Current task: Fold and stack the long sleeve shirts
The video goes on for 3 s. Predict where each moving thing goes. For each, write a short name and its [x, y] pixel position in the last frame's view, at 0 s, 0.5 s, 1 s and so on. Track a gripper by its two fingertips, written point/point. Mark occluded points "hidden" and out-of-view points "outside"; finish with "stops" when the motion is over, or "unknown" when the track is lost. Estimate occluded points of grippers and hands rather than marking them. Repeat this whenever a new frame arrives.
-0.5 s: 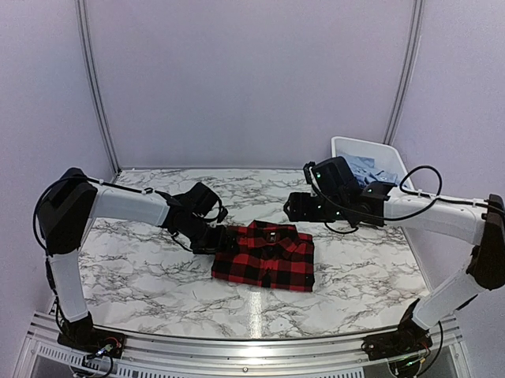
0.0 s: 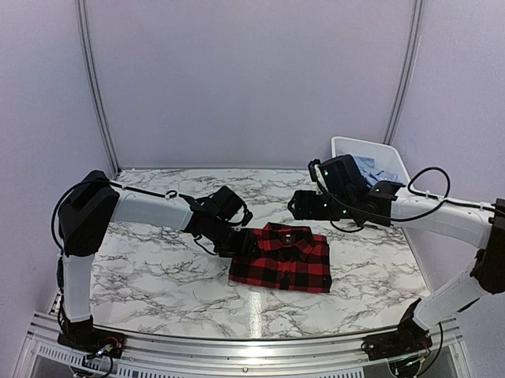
red and black plaid shirt: [281, 258] [325, 265] [357, 269] [368, 270] stops
robot's left gripper: [243, 256]/[260, 256] [291, 261]/[307, 260] [325, 271]/[341, 269] [331, 273]/[347, 270] [330, 276]/[352, 274] [284, 247]/[312, 245] [205, 197]/[232, 190]
robot's right gripper: [289, 205]/[312, 206] [303, 196]/[327, 197] [318, 190]/[342, 191] [324, 193]/[349, 194] [326, 193]/[353, 195] [322, 189]/[354, 191] [321, 181]/[352, 187]

